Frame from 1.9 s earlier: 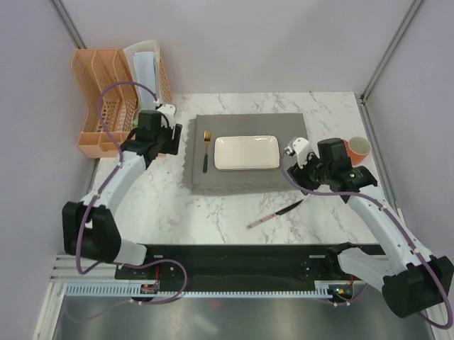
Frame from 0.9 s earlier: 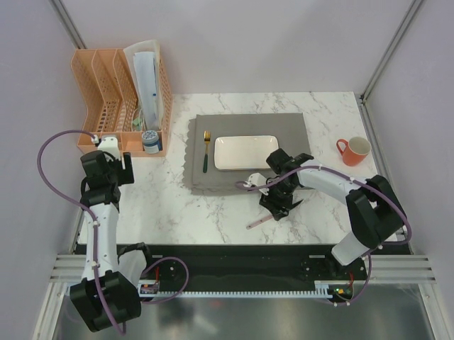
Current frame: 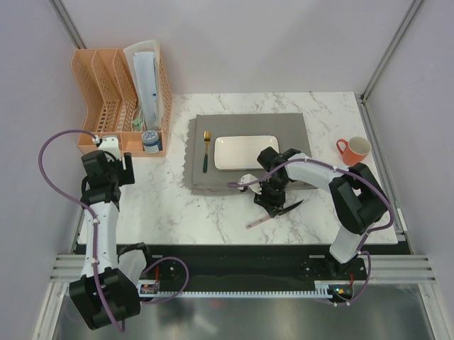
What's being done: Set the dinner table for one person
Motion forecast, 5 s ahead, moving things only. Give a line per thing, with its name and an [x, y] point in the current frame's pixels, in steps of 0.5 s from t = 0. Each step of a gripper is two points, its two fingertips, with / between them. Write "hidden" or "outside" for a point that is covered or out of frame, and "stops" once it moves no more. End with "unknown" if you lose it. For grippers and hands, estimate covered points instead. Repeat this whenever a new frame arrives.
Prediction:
robot's left gripper: [106, 173]/[128, 171] [106, 173]/[128, 171] [106, 174]/[128, 171] [106, 175]/[129, 173] [106, 175]/[129, 173] [110, 174]/[132, 173] [110, 175]/[131, 173] [110, 175]/[132, 174] [117, 176]/[138, 178] [166, 168]/[181, 180] [200, 164]/[209, 176]
robot's right gripper: [271, 217]/[271, 209] [276, 223]/[276, 214] [276, 226]/[276, 216] [271, 218]/[271, 208] [269, 209]/[270, 198] [268, 209]/[269, 198] [270, 213]/[270, 204] [269, 207]/[269, 207] [266, 199]/[266, 199] [257, 194]/[257, 194] [248, 186]/[248, 186]

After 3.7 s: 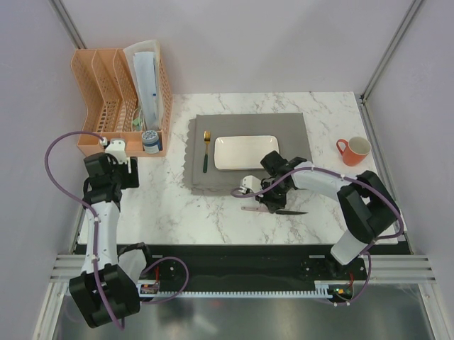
pink-handled knife: [275, 211] [274, 209] [273, 207] [272, 205] [271, 203] [270, 201] [269, 200] [268, 198] [267, 196] [266, 194] [265, 192]
robot's left gripper: [114, 175]/[135, 175] [128, 173]/[147, 177] [185, 164]/[197, 176] [213, 171]/[219, 182] [212, 176]/[220, 188] [215, 175]/[222, 190] [211, 175]/[219, 191] [197, 167]/[207, 183] [202, 175]/[211, 190] [214, 170]/[220, 183] [209, 186]/[212, 197]
robot's right gripper: [271, 210]/[271, 210] [261, 195]/[261, 195] [251, 187]/[251, 187] [245, 186]/[245, 186] [248, 188]/[248, 188] [255, 191]/[255, 191] [253, 194]/[253, 194] [248, 190]/[248, 190] stops

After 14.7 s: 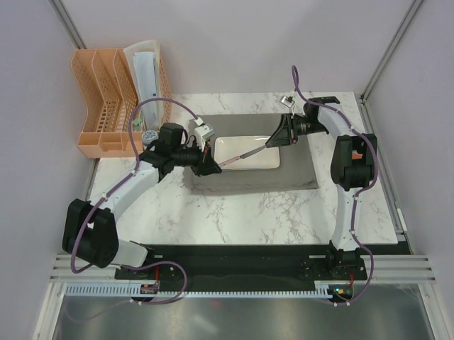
robot's left gripper: [221, 169]/[221, 170] [221, 170]/[221, 170] [223, 167]/[223, 168] [224, 166]/[224, 166] [223, 166]/[224, 166] [223, 165]/[223, 166] [223, 166]/[223, 166] [224, 167]/[224, 167] [220, 166]/[225, 172] [216, 164]/[226, 175] [200, 146]/[212, 159]

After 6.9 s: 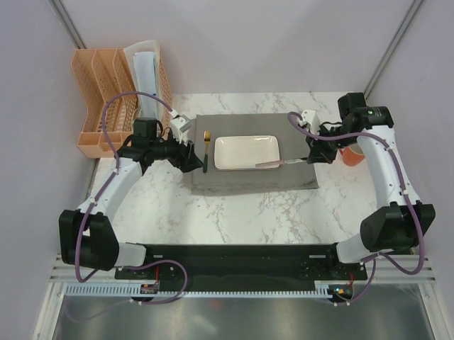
pink-handled knife: [284, 162] [296, 155] [305, 146] [309, 135] [314, 126] hidden hidden [304, 145] [302, 149] [300, 143] [298, 138]
robot's left gripper: [192, 153]/[203, 164] [192, 157]/[203, 168] [192, 158]/[203, 169] [193, 159]/[204, 169] [204, 161]/[214, 172] [207, 161]/[217, 172] [206, 162]/[216, 172] [205, 162]/[216, 173] [205, 162]/[215, 173] [205, 164]/[215, 175] [212, 151]/[222, 163]
robot's right gripper: [307, 161]/[307, 161] [310, 156]/[310, 156] [326, 146]/[326, 146] [339, 138]/[339, 138] [326, 141]/[326, 141] [322, 151]/[322, 151] [318, 159]/[318, 159] [313, 149]/[313, 149] [304, 153]/[304, 153] [304, 151]/[304, 151] [301, 143]/[301, 143]

